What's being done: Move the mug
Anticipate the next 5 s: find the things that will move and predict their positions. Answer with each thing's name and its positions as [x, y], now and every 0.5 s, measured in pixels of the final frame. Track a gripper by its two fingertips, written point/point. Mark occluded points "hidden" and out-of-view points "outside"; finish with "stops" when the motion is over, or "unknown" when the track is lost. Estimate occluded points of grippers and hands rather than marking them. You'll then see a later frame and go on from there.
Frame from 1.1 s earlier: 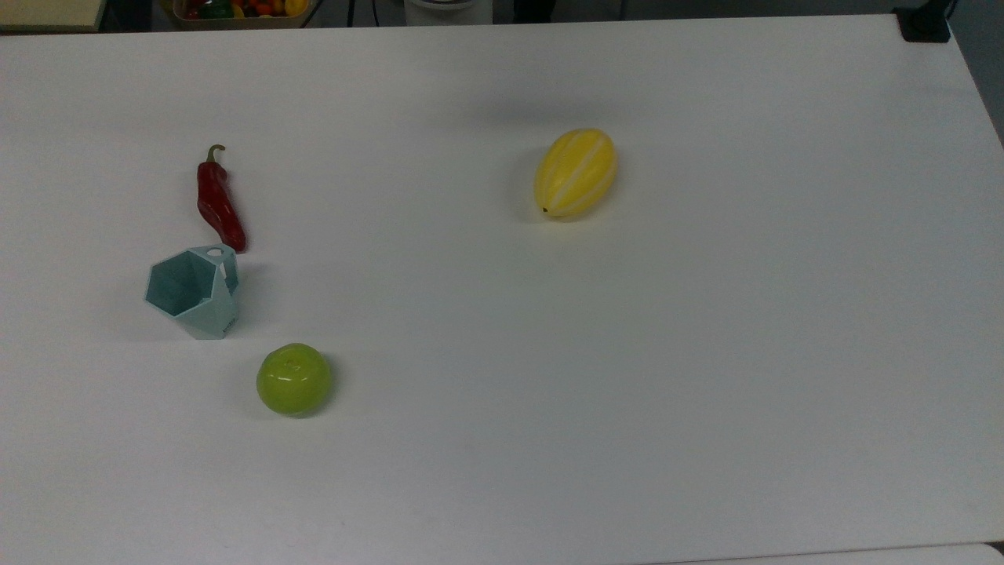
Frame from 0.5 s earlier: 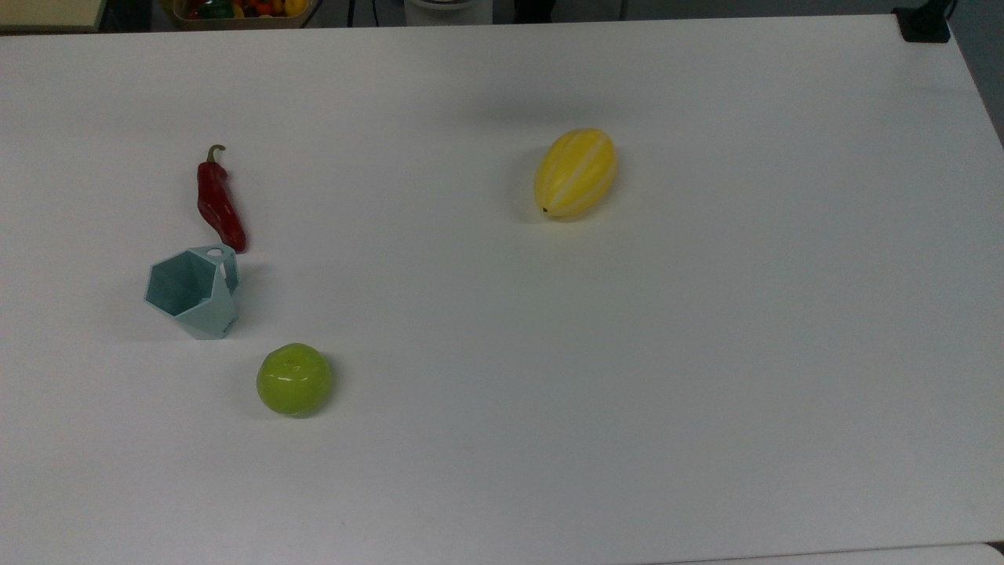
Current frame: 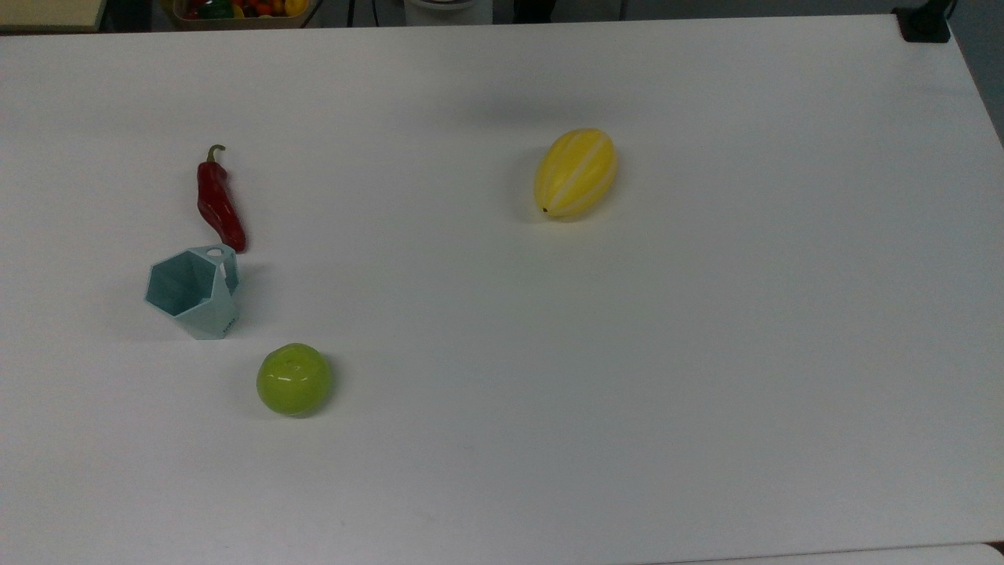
light blue hexagonal mug: [195, 292] [195, 292] [195, 292] [195, 292] [195, 292] [195, 292] [195, 292] [186, 292] [184, 293] [190, 259] [247, 178]
gripper: outside [321, 6]/[410, 6] [231, 68]/[305, 93] [208, 146]/[263, 186] [195, 201]/[241, 239] [202, 237]/[239, 267] [213, 250]/[238, 271] [218, 259]/[232, 270] [218, 259]/[232, 270] [209, 234]/[224, 245] [263, 138]/[282, 146]

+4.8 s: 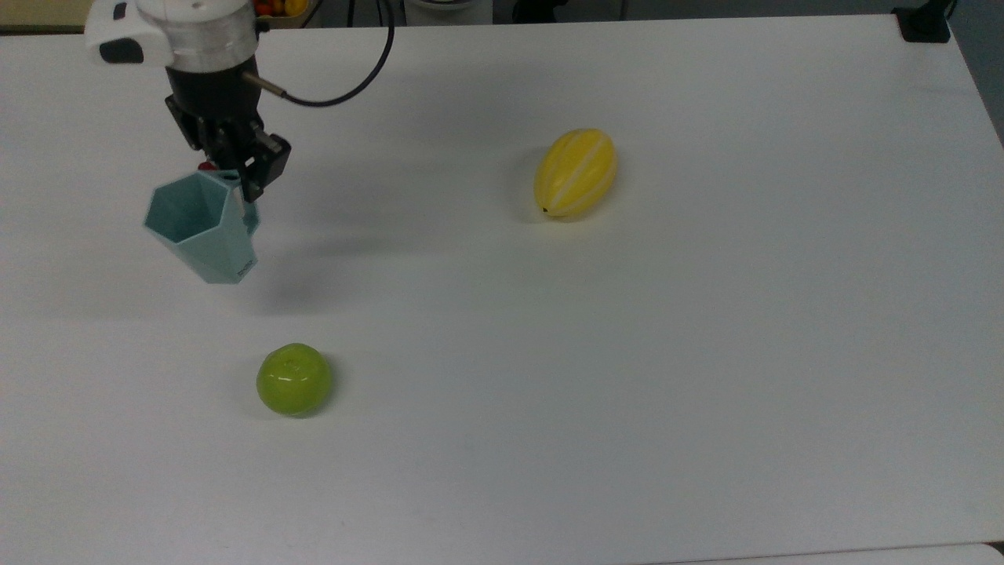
light blue hexagonal mug: [206, 224] [293, 126] [363, 89] [378, 114] [383, 128] [386, 137] stops
gripper: [236, 188]/[253, 199] [299, 85]/[321, 89] [355, 52]/[376, 50] [365, 83]/[384, 80] [371, 105]/[389, 102] [373, 106]/[391, 103] [364, 105]/[401, 100] [350, 92]/[414, 82] [337, 23]/[415, 20] outside outside

